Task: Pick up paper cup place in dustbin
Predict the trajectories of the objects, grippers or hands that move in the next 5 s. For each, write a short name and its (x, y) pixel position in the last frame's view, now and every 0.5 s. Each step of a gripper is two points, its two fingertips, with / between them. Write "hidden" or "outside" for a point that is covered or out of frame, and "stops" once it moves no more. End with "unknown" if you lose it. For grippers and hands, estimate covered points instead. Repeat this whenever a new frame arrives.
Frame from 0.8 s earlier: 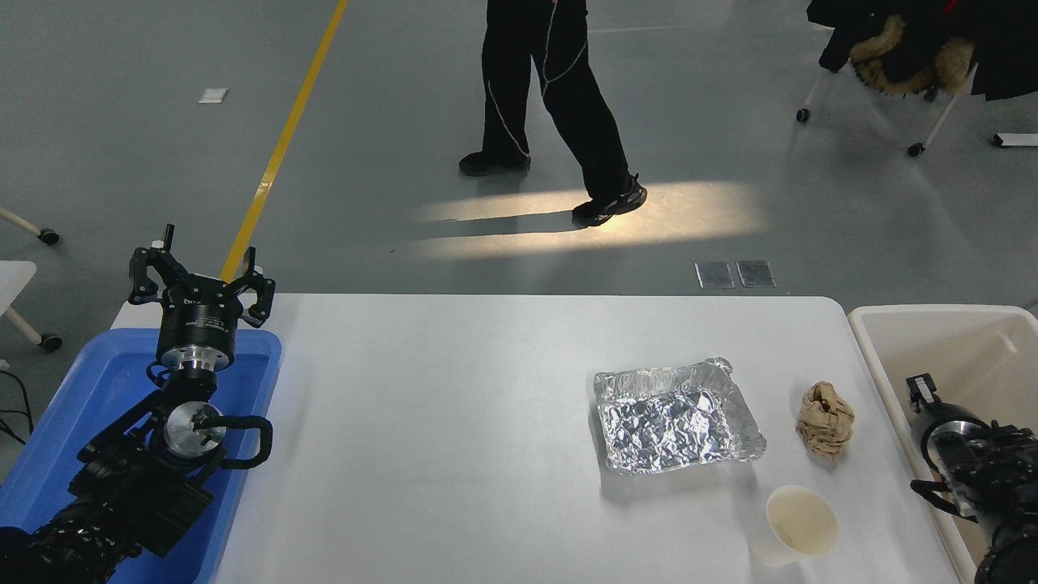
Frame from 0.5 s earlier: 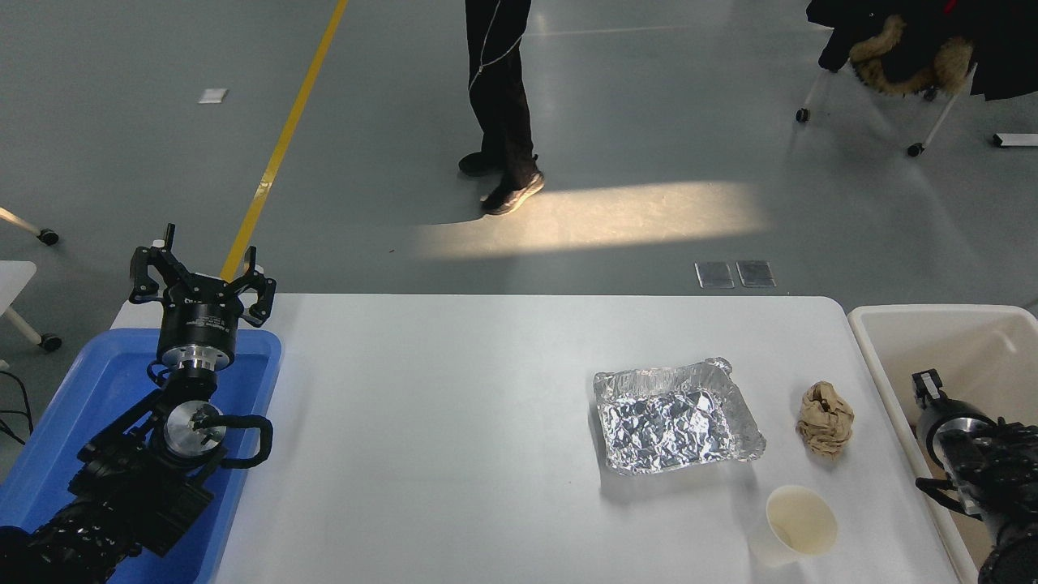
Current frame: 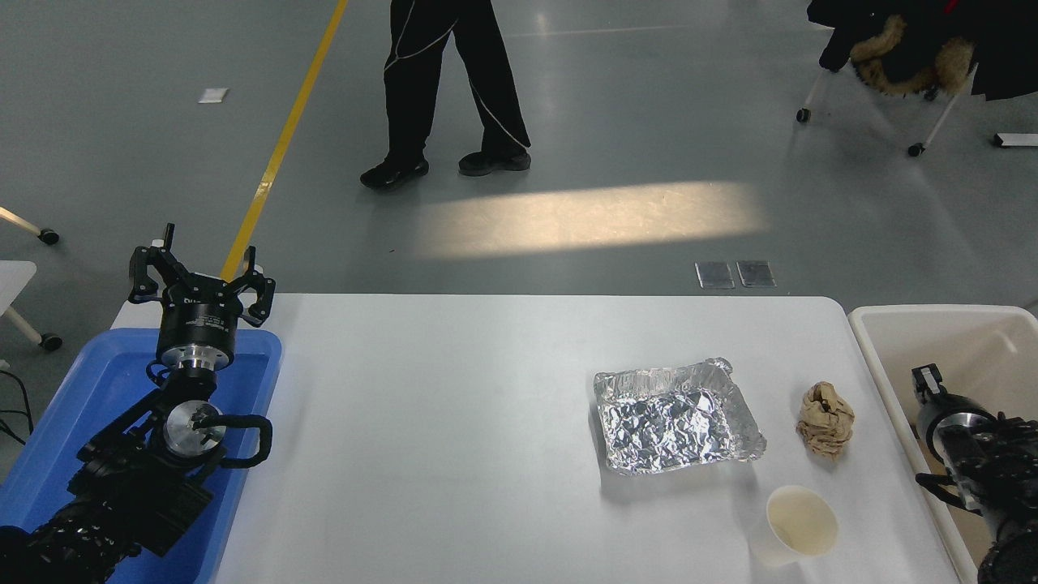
white paper cup: (793, 526) (793, 526) (793, 526) (793, 526) (793, 526) (793, 526) (793, 526) (793, 526) (793, 526) (795, 527) (808, 479)
right gripper: (933, 367)/(916, 371) (915, 333)/(926, 372) (871, 286)/(918, 347) (782, 242)/(872, 291) (788, 292)/(890, 318) (839, 398)/(936, 428) (853, 484)/(940, 529) (828, 522)/(906, 570) (815, 534)/(883, 581) (813, 542)/(857, 568) (829, 499)/(851, 507)

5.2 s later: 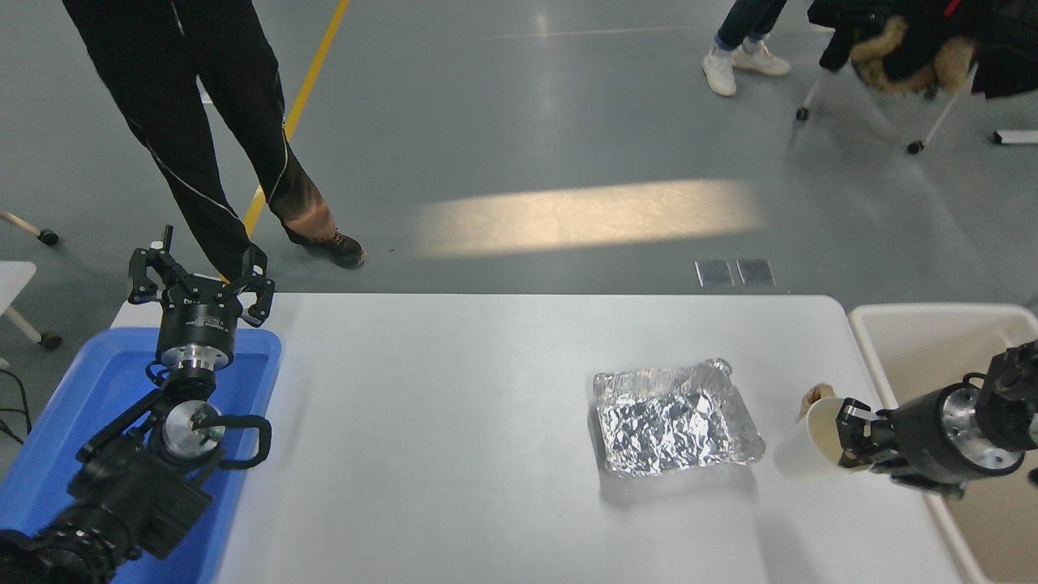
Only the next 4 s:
white paper cup: (817, 438) (808, 284) (835, 300) (962, 364) (1009, 423) (1015, 459) hidden hidden hidden
right gripper: (843, 459)/(860, 466) (846, 294)/(865, 304) (870, 308)/(890, 319) (993, 379)/(1006, 390) (1030, 444)/(1036, 453) outside (1002, 385)/(1034, 414) (840, 462)/(920, 507) (693, 320)/(782, 337)

